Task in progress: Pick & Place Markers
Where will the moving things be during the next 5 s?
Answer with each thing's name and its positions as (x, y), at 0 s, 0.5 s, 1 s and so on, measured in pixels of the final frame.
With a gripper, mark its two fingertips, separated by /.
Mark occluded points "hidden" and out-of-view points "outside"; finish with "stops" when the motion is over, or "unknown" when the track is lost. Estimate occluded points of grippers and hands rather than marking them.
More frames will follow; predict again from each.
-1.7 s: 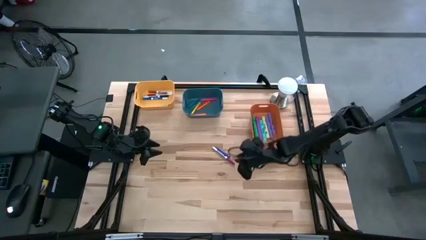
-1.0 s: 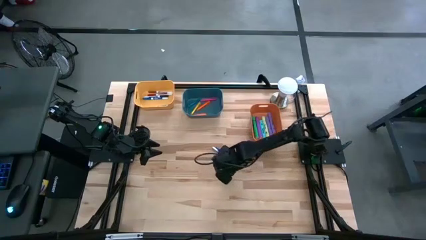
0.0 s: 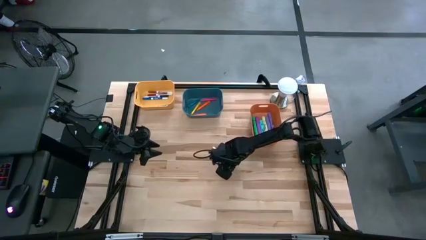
white marker with magenta cap: (223, 156) hidden hidden hidden hidden (210, 155) (195, 141) (187, 136) (185, 138) (184, 141) (183, 143)
robot's left gripper: (160, 146)/(162, 153) (159, 146)/(162, 153) (159, 146)/(162, 153) (159, 146)/(162, 153) (159, 146)/(162, 153) (163, 145)/(165, 152) (169, 136)/(169, 144) (177, 132)/(178, 141) (184, 134)/(185, 142) (184, 133)/(185, 141) (190, 137)/(190, 140)
robot's right gripper: (229, 165)/(232, 161) (229, 167)/(232, 164) (230, 165)/(232, 163) (231, 166)/(231, 165) (230, 166)/(230, 165) (223, 165)/(223, 165) (201, 153)/(202, 152) (193, 147)/(193, 147) (192, 150)/(193, 150) (192, 153)/(192, 152) (191, 154)/(191, 153)

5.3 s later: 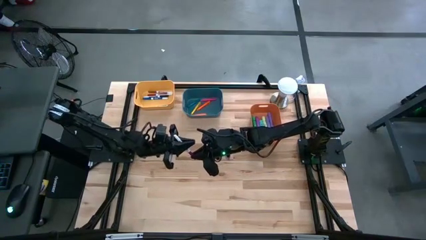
white marker with magenta cap: (182, 145) (184, 142) (186, 139) (188, 138) (188, 141) (188, 136) (188, 130) (176, 101) (166, 92) (159, 94) (159, 97)
robot's left gripper: (195, 141)/(195, 142) (195, 142)/(195, 142) (196, 141)/(195, 145) (194, 138)/(194, 143) (194, 141)/(194, 142) (194, 140)/(194, 141) (192, 127)/(193, 128) (181, 98)/(182, 98) (163, 86)/(164, 85) (155, 91)/(156, 90) (159, 98)/(159, 97)
robot's right gripper: (192, 155)/(192, 154) (192, 155)/(193, 154) (193, 153)/(193, 152) (196, 150)/(196, 149) (196, 152)/(196, 151) (196, 157)/(197, 152) (205, 150)/(207, 142) (226, 143)/(228, 135) (229, 143)/(231, 135) stops

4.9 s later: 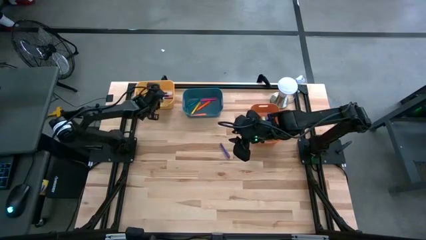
robot's left gripper: (158, 96)/(159, 95) (160, 99)/(160, 95) (163, 90)/(164, 86) (169, 77)/(170, 77) (166, 96)/(164, 99) (167, 117)/(166, 121) (161, 128)/(160, 133) (158, 133)/(156, 138) (165, 141)/(163, 147) (167, 145)/(164, 150) (168, 141)/(166, 146)
robot's right gripper: (230, 140)/(232, 134) (230, 140)/(232, 133) (230, 140)/(233, 134) (227, 134)/(231, 129) (218, 137)/(222, 132) (214, 138)/(219, 134) (209, 137)/(213, 134) (201, 136)/(204, 133) (208, 135)/(212, 132) (221, 148)/(225, 146) (223, 151)/(227, 148)

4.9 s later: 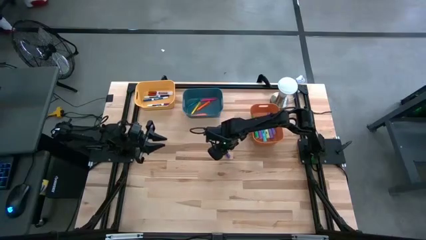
robot's right gripper: (223, 151)/(227, 148) (222, 151)/(226, 148) (222, 154)/(226, 151) (225, 153)/(226, 152) (225, 152)/(226, 151) (223, 149)/(224, 149) (213, 141)/(214, 140) (194, 129)/(194, 128) (200, 111)/(200, 110) (202, 98)/(202, 97) (204, 102)/(204, 101)

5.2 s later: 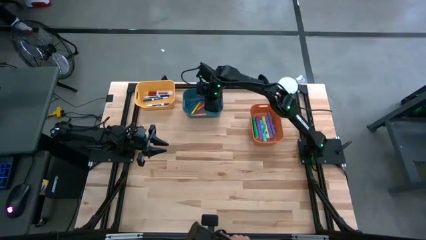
robot's right gripper: (205, 101)/(205, 100) (209, 105)/(209, 104) (210, 108)/(210, 106) (209, 108)/(209, 106) (209, 111)/(209, 110) (204, 132)/(204, 132) (221, 140)/(221, 140) (252, 132)/(252, 132) (263, 134)/(263, 134) (264, 136)/(264, 136) (265, 138)/(265, 138)

